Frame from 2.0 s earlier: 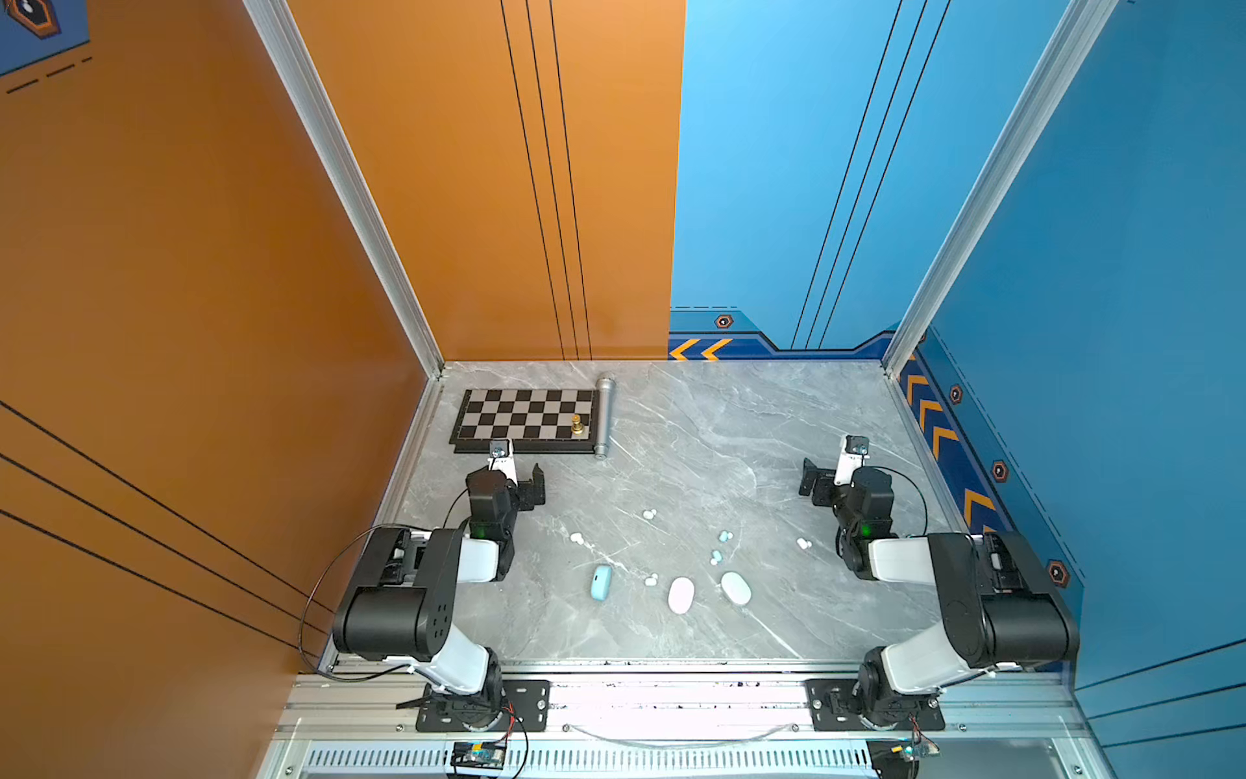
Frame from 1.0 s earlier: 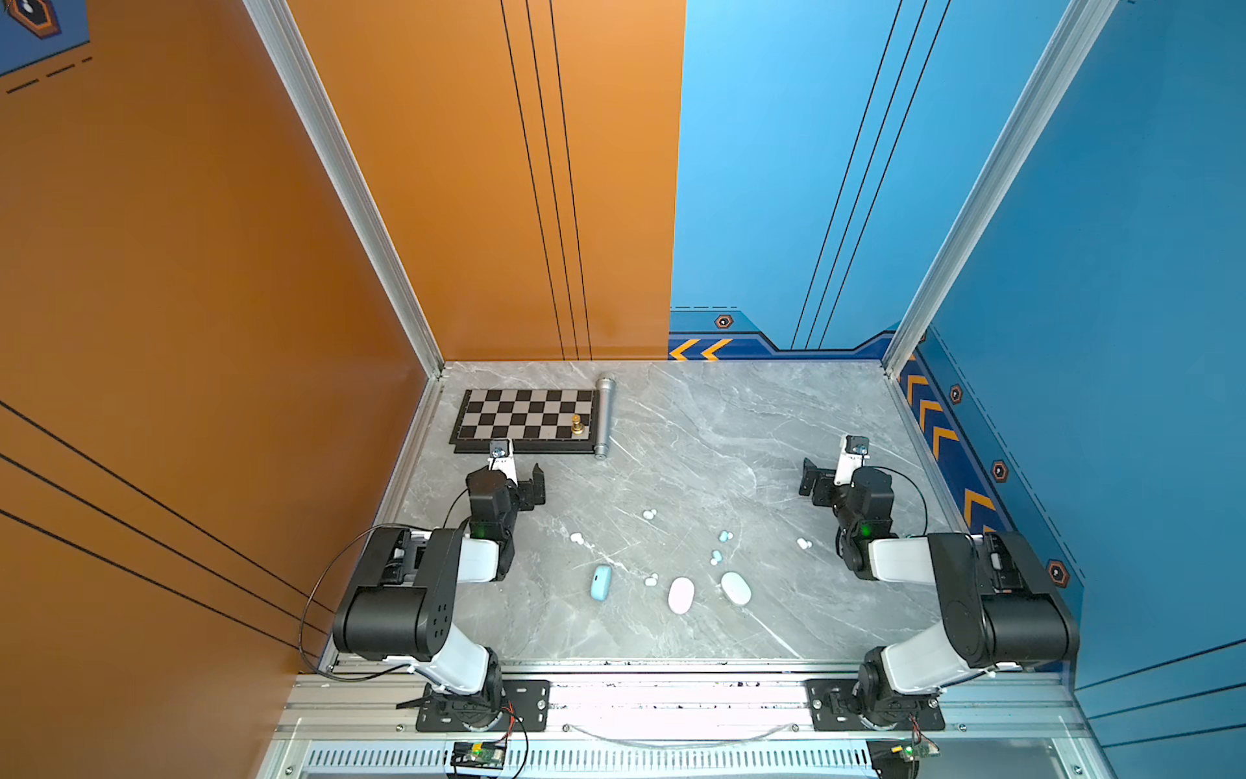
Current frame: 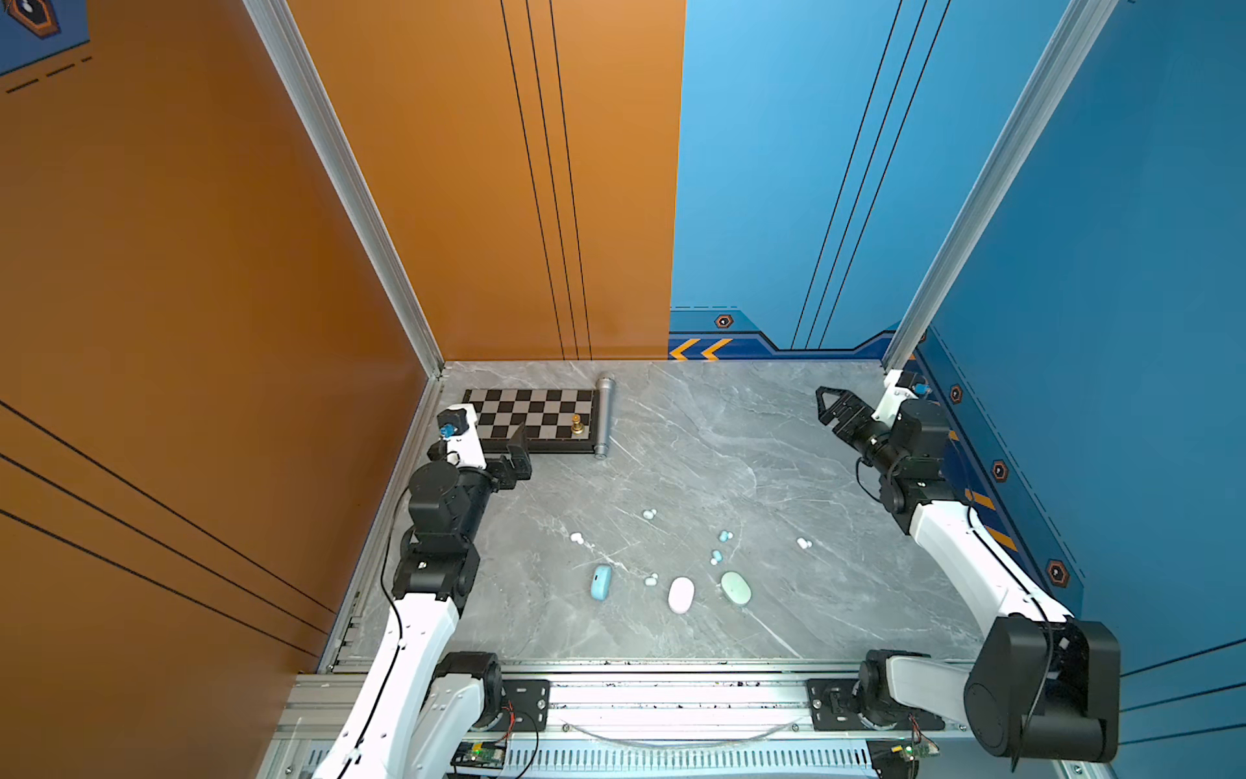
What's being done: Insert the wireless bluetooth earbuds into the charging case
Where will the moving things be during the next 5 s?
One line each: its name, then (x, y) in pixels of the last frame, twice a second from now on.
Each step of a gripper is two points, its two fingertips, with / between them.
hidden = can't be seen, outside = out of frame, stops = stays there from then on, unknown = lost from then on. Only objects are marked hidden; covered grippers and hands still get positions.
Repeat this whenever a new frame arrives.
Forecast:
white charging case: (679, 594) (679, 594) hidden hidden hidden (695, 573) (695, 571) (694, 572) (693, 572) hidden hidden
robot's left gripper: (468, 429)/(522, 427) (466, 464)/(513, 450) (486, 472)/(536, 469) (486, 482)/(537, 481) (487, 476)/(539, 477) (494, 478)/(545, 479) (501, 476)/(553, 480) (498, 474)/(552, 480) (504, 471)/(557, 482) stops
robot's right gripper: (817, 392)/(845, 414) (711, 534)/(756, 524) (674, 603)/(713, 569) (660, 606)/(698, 574) (671, 610)/(703, 579) (676, 586)/(702, 565) (671, 572)/(703, 552) (676, 538)/(721, 545) (669, 556)/(701, 587) (675, 559)/(698, 585) (677, 560)/(693, 573)

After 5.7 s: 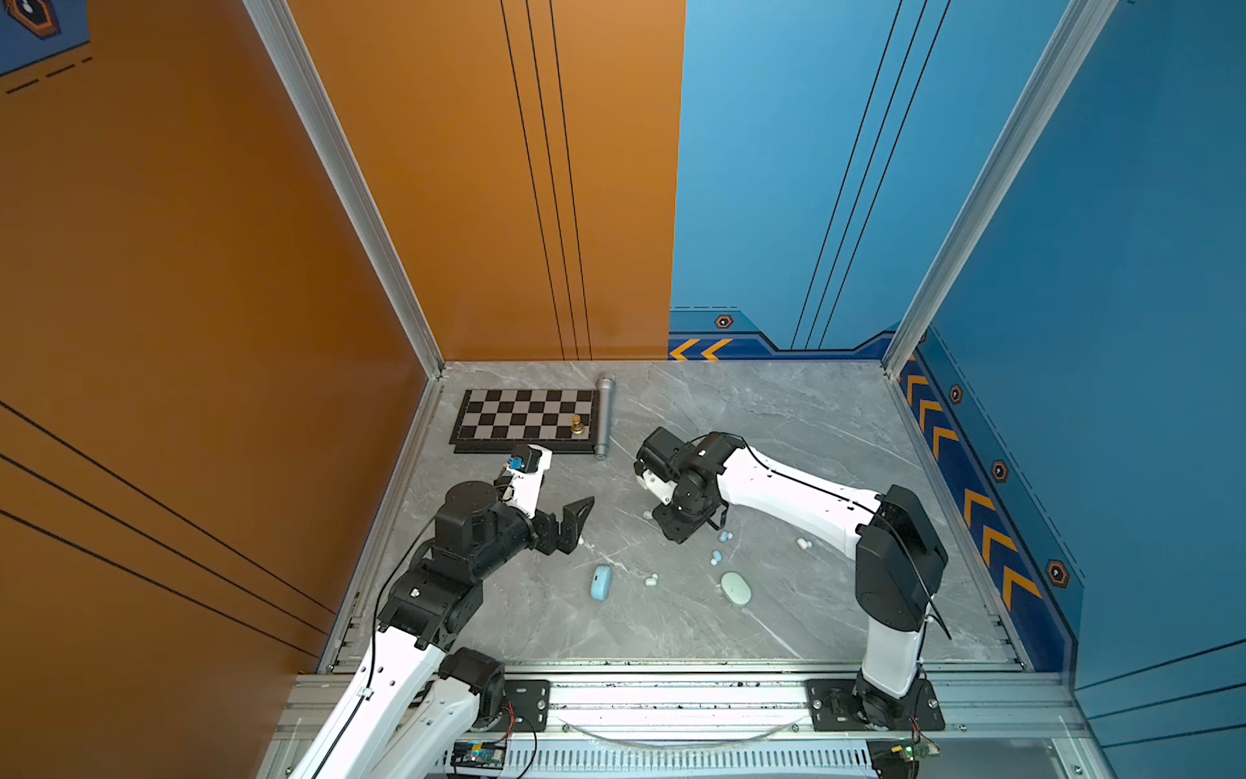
robot's left gripper: (547, 480)/(593, 501) (555, 490)/(599, 521) (555, 490)/(599, 523) (568, 489)/(608, 528) (608, 513)/(636, 564) (614, 519)/(640, 571) (613, 519)/(639, 571) (610, 518)/(637, 571) (610, 516)/(637, 568) (626, 502)/(654, 554) (662, 515)/(676, 564)
robot's right gripper: (671, 537)/(685, 523) (693, 562)/(698, 543) (684, 558)/(689, 533) (690, 536)/(709, 487) (693, 554)/(703, 515) (685, 558)/(687, 520) (687, 559)/(687, 526) (688, 556)/(687, 533) (686, 549)/(686, 532) (702, 523)/(703, 501) (707, 550)/(707, 528)

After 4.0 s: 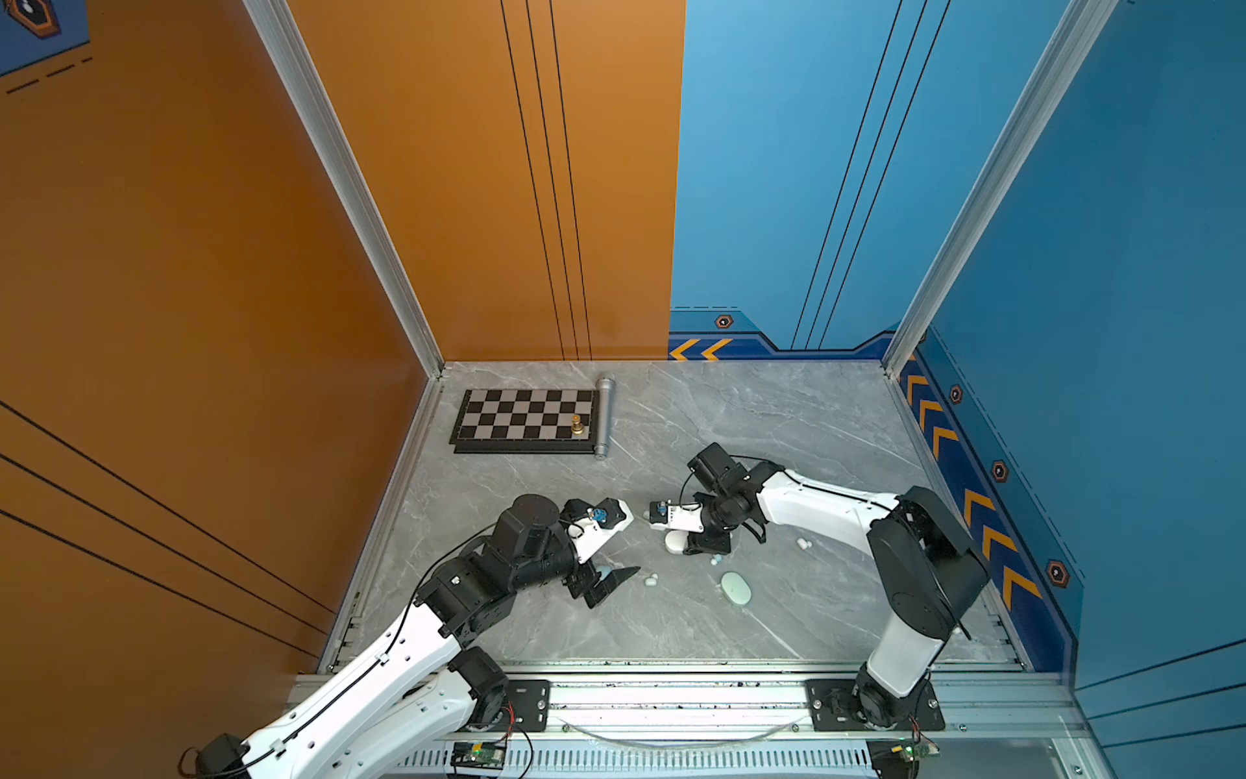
white charging case: (679, 541) (691, 536) (700, 533) (694, 538) (689, 541) (687, 541) (689, 539) (693, 537) (696, 528) (699, 518) (702, 513)
robot's left gripper: (610, 516)/(637, 568) (626, 502)/(654, 554) (662, 515)/(676, 564) (682, 527)/(690, 569) (687, 532)/(692, 564) (687, 537)/(692, 561) (688, 536)/(692, 561) (690, 536)/(694, 561) (691, 529)/(696, 554) (685, 506)/(699, 550) (670, 467)/(686, 514)
robot's right gripper: (686, 549)/(686, 532) (702, 523)/(703, 501) (707, 550)/(707, 528) (702, 549)/(701, 526) (698, 557)/(696, 533) (697, 558)/(695, 534) (702, 551)/(702, 519) (705, 533)/(709, 504) (708, 520)/(709, 512) (712, 510)/(713, 505) (715, 505)/(716, 501)

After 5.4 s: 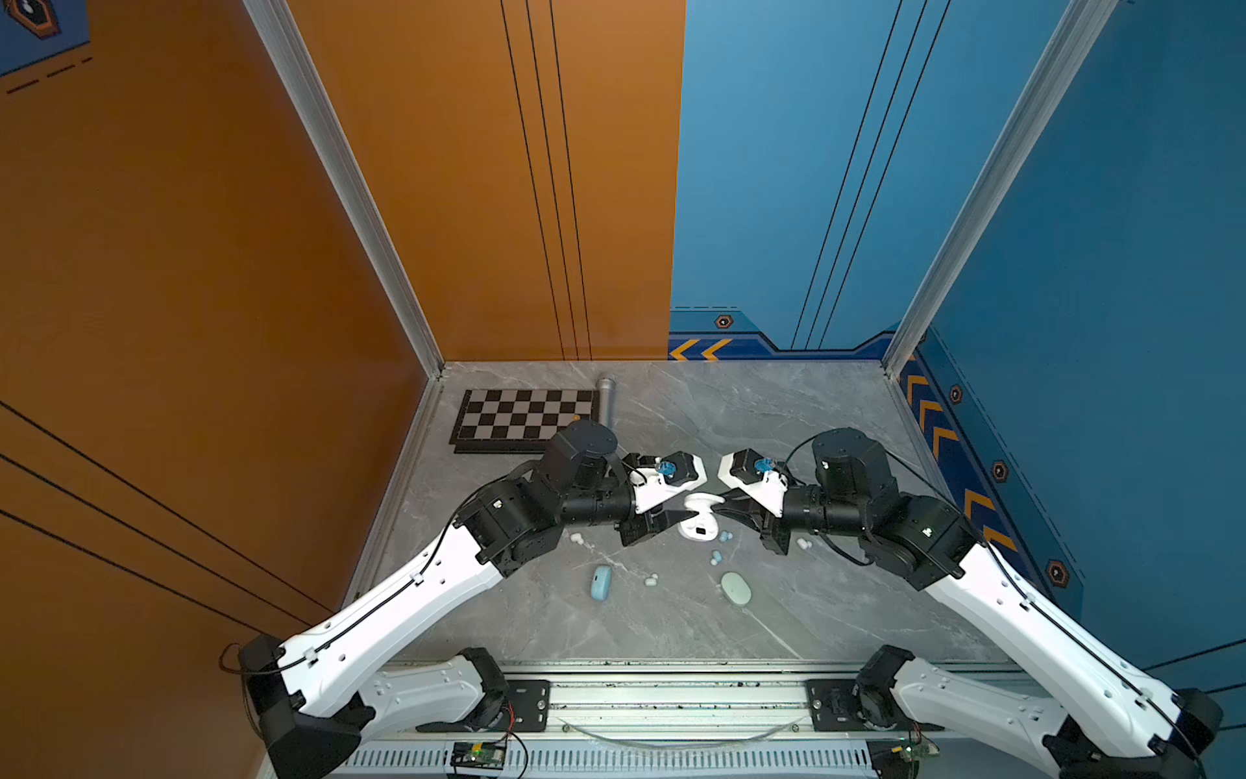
white charging case: (701, 516) (699, 518) (695, 516) (670, 503) (664, 513) (663, 516) (659, 512) (656, 508) stops
white earbud: (804, 543) (804, 543) (804, 543) (804, 543) (804, 543) (804, 543) (804, 543) (804, 544) (804, 545) (796, 540) (781, 529)
robot's left gripper: (687, 481)/(695, 514) (699, 497)/(700, 503) (693, 494)/(695, 499) (660, 481)/(663, 486) (654, 496)/(657, 499) (652, 497)/(655, 500) (646, 493)/(649, 497) stops
robot's right gripper: (713, 506)/(714, 502) (713, 508)/(715, 503) (722, 505)/(728, 490) (757, 471)/(776, 463) (778, 531)/(799, 527) (785, 541)/(806, 532) (787, 544)/(805, 536) (797, 546)/(808, 541) (796, 546)/(809, 541) (796, 546)/(804, 543) (782, 540)/(787, 539)

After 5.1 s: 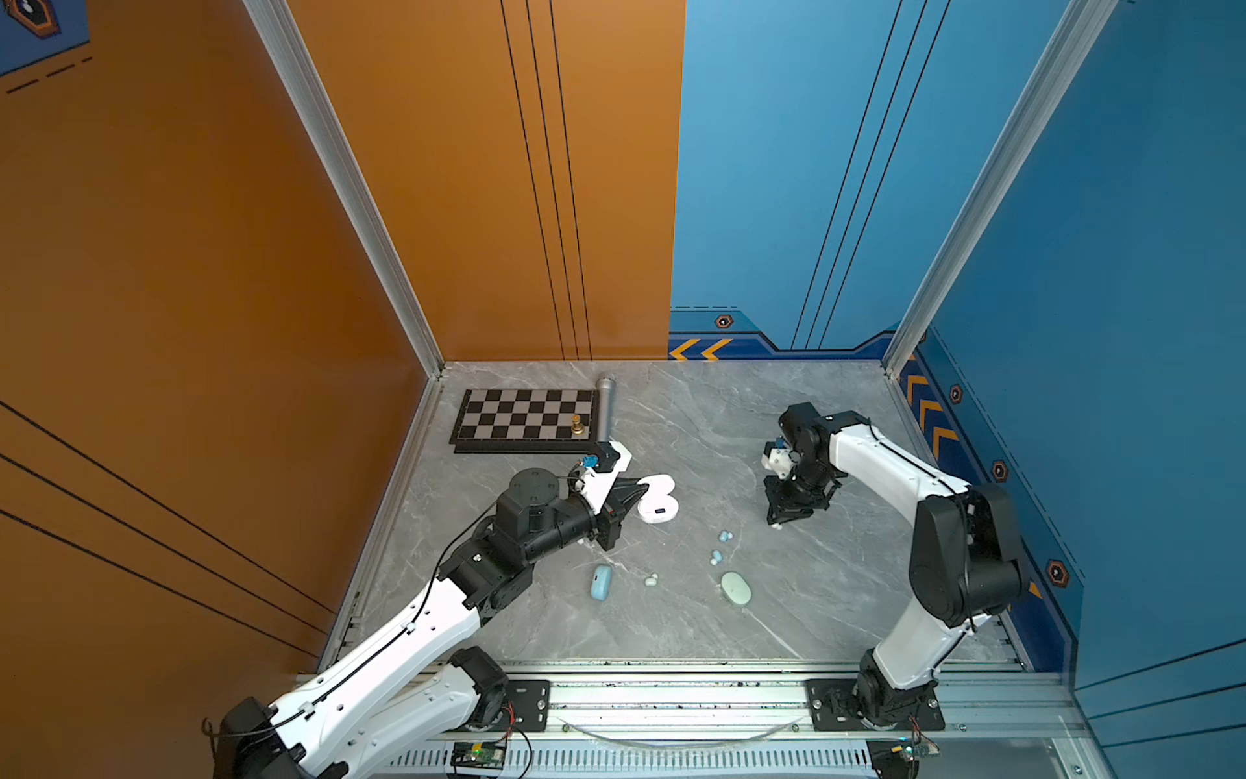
white charging case: (656, 499) (665, 486) (673, 476) (677, 479) (679, 480) (678, 478) (678, 476) (676, 474) (655, 464) (573, 463) (529, 485)
white earbud: (777, 526) (741, 506) (710, 491) (694, 489) (685, 489) hidden hidden hidden (644, 473) (570, 478) (528, 499)
robot's left gripper: (643, 482)/(646, 485) (650, 463)/(653, 466) (661, 461)/(664, 464) (668, 463)/(671, 467) (672, 463)/(675, 467) (670, 460)/(673, 464) (668, 460)/(671, 464) (666, 458)/(669, 462) (649, 451)/(652, 455) (550, 448)/(555, 450) (486, 492)/(491, 493)
robot's right gripper: (770, 520)/(775, 520) (730, 484)/(732, 485) (703, 487)/(705, 487) (695, 484)/(697, 483) (674, 481)/(676, 480) (666, 480)/(668, 479) (665, 481)/(669, 480) (668, 474)/(676, 473) (696, 443)/(704, 442) (662, 464)/(673, 464) (541, 501)/(559, 501)

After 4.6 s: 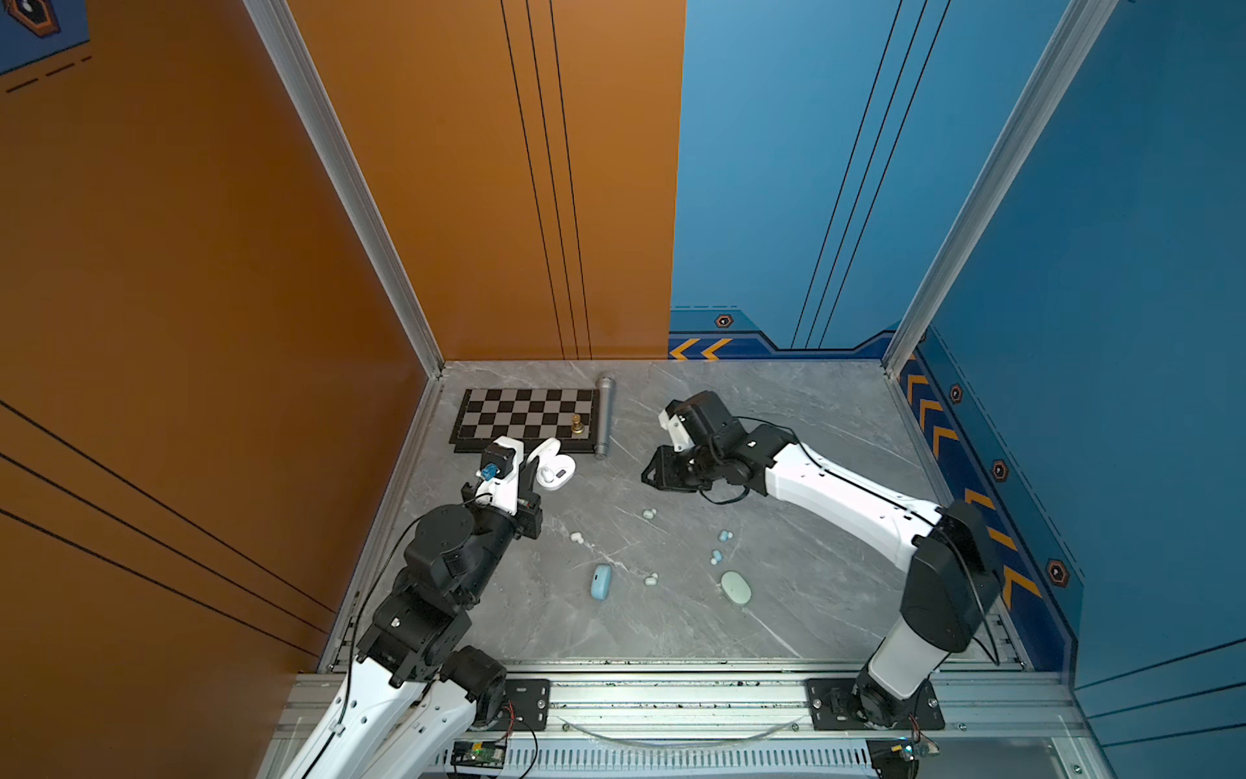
white charging case: (553, 464) (522, 490) (506, 506) (512, 506) (515, 505) (553, 500) (618, 497) (648, 495) stops
white earbud: (551, 479) (522, 505) (506, 520) (510, 519) (513, 517) (551, 513) (615, 509) (644, 506) stops
white earbud: (576, 538) hidden hidden hidden hidden hidden (713, 516) stops
robot's left gripper: (531, 458)/(536, 460) (483, 497)/(489, 498) (485, 502)/(490, 502) (491, 500)/(496, 501) (494, 499)/(499, 500) (523, 491)/(528, 493) (613, 480)/(616, 483) (634, 481)/(638, 484) stops
robot's right gripper: (641, 479)/(653, 480) (537, 508)/(555, 505) (571, 545)/(586, 528) (569, 545)/(579, 529) (575, 541)/(578, 536) (610, 504)/(615, 501) (710, 509)/(716, 509) stops

